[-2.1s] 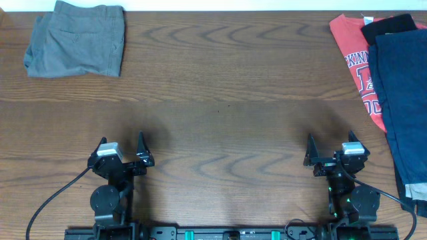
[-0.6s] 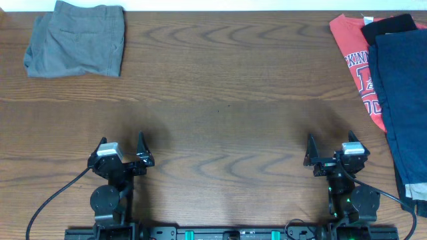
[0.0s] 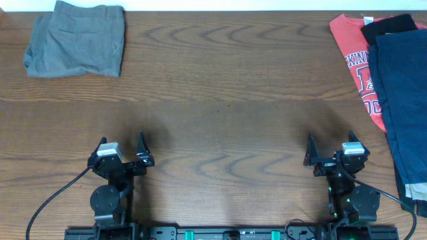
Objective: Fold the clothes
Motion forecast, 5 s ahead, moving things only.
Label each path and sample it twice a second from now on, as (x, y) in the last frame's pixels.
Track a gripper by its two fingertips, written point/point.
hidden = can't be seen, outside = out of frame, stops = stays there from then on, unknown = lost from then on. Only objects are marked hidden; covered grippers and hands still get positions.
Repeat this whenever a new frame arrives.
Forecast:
robot's right gripper: (311, 134)/(348, 132) (311, 134)/(348, 132) (294, 141)/(314, 136) (294, 165)/(302, 138) (322, 97)/(354, 89) (359, 11)/(399, 18) (362, 37)/(400, 33) (364, 69)/(396, 63) (375, 72)/(402, 69) (376, 72)/(395, 70) (380, 68)/(387, 67)

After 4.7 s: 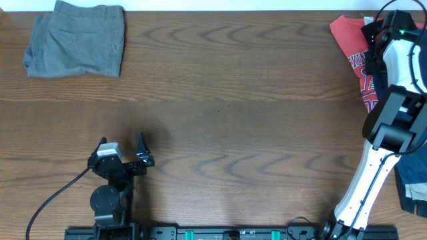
navy blue shorts: (406, 103) (406, 103) (408, 99) (397, 88) (335, 87) (264, 101) (244, 105) (244, 105) (244, 105) (244, 105) (245, 89)
robot's right gripper: (376, 70)/(393, 69) (380, 68)/(386, 68) (389, 61)/(389, 61) (408, 24)/(408, 24) (292, 29)/(292, 29) (188, 80)/(216, 64) (274, 67)/(310, 65) (307, 105)/(339, 113) (291, 124)/(319, 133) (301, 124)/(303, 124) (308, 79)/(309, 79)

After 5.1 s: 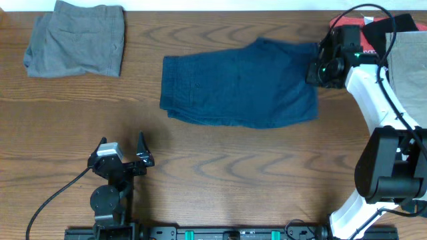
navy blue shorts: (246, 85) (246, 87) (246, 87) (246, 87) (246, 87) (246, 87) (247, 95) (247, 120) (248, 133) stops
robot's right gripper: (306, 75)/(315, 77) (293, 84)/(321, 92) (266, 91)/(294, 97) (229, 98)/(257, 95) (226, 103)/(235, 102) (235, 105)/(235, 105) (239, 118)/(239, 118) (228, 148)/(228, 148) (231, 154)/(231, 154) (278, 128)/(278, 128) (312, 133)/(312, 133)

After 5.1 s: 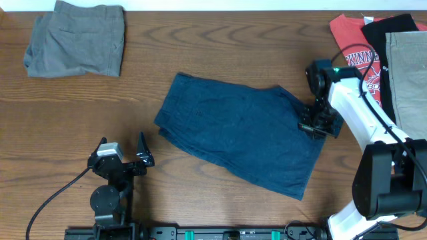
robot's left gripper: (107, 137)/(141, 133) (107, 137)/(141, 133) (107, 137)/(141, 133) (107, 137)/(141, 133) (107, 137)/(141, 133) (107, 137)/(141, 133) (130, 134)/(158, 135) (154, 139)/(177, 146) (146, 109)/(173, 107) (147, 97)/(172, 92) (152, 113)/(176, 108)
robot's right gripper: (314, 139)/(314, 139) (307, 158)/(308, 158) (310, 144)/(310, 144) (324, 125)/(334, 131) (347, 95)/(374, 116) stops

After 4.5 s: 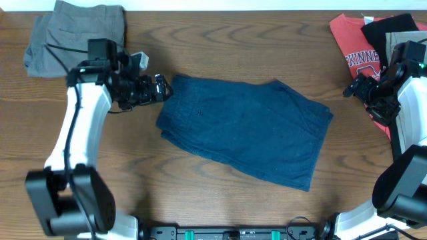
navy blue shorts: (250, 129) (250, 129) (250, 129) (255, 128) (241, 126) (210, 123) (216, 122) (226, 123) (229, 124) stops
robot's left gripper: (147, 97)/(172, 92) (152, 113)/(176, 108) (155, 122)/(178, 117) (172, 125)/(180, 123) (158, 132)/(158, 132) (129, 121)/(130, 120) (163, 117)/(164, 117) (205, 111)/(205, 111) (225, 120)/(226, 120) (237, 126)/(240, 127) (236, 124)/(246, 127)

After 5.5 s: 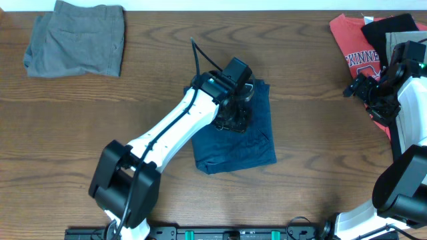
navy blue shorts: (232, 125) (232, 125) (232, 125) (232, 125) (232, 125) (232, 125) (232, 125) (232, 127) (228, 132) (225, 138) (223, 141)
robot's left gripper: (236, 126)/(246, 129) (242, 142)/(245, 143) (259, 142)/(260, 143) (215, 95)/(219, 95) (228, 104)/(231, 104) (234, 104)/(237, 104) (208, 140)/(212, 140) (216, 167)/(216, 167) (206, 139)/(210, 139) (217, 114)/(224, 114) (224, 115)/(233, 115)

